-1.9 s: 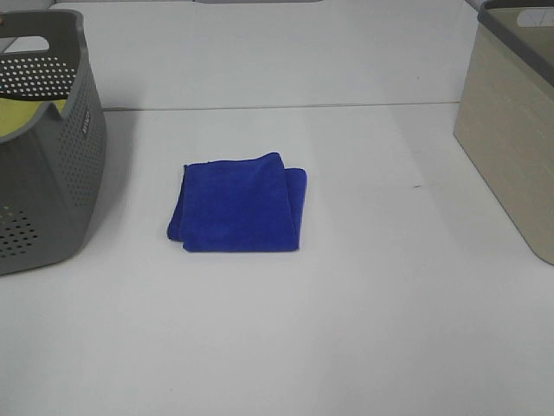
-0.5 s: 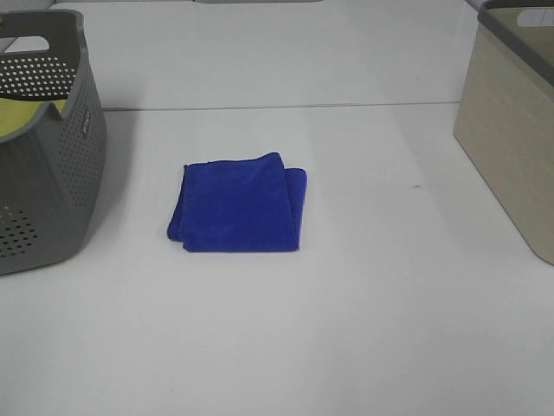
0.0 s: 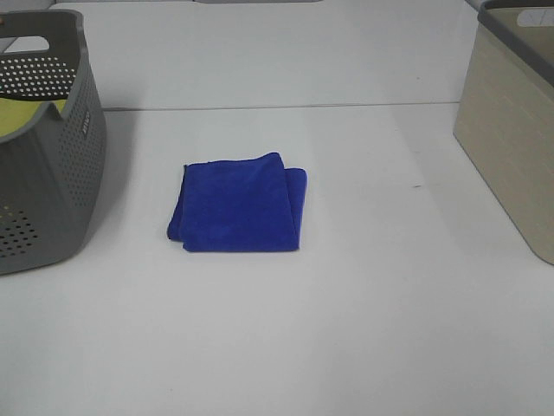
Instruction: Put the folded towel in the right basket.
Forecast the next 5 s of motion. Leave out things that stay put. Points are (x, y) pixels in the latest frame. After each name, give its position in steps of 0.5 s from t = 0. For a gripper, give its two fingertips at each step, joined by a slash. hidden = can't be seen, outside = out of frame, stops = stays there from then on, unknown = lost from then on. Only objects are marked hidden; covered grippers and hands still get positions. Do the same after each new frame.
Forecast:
black robot gripper: outside outside outside outside outside outside outside (284, 137)/(352, 153) (245, 201)/(309, 210) (244, 204)/(306, 212) (228, 213)/(291, 218)

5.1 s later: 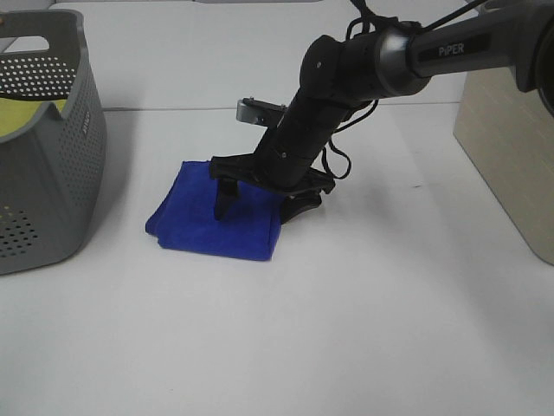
folded blue towel: (223, 210) (225, 212) (231, 202) (263, 113) (367, 20) (548, 9) hidden hidden hidden hidden hidden
beige basket with gray rim: (515, 120) (515, 120) (515, 120) (515, 120) (515, 120) (515, 120) (515, 120) (520, 125) (525, 132) stops
black robot gripper: (218, 218)/(282, 222) (244, 224)/(278, 224) (266, 213)/(274, 210) (266, 106)/(274, 102) outside outside outside outside outside outside outside

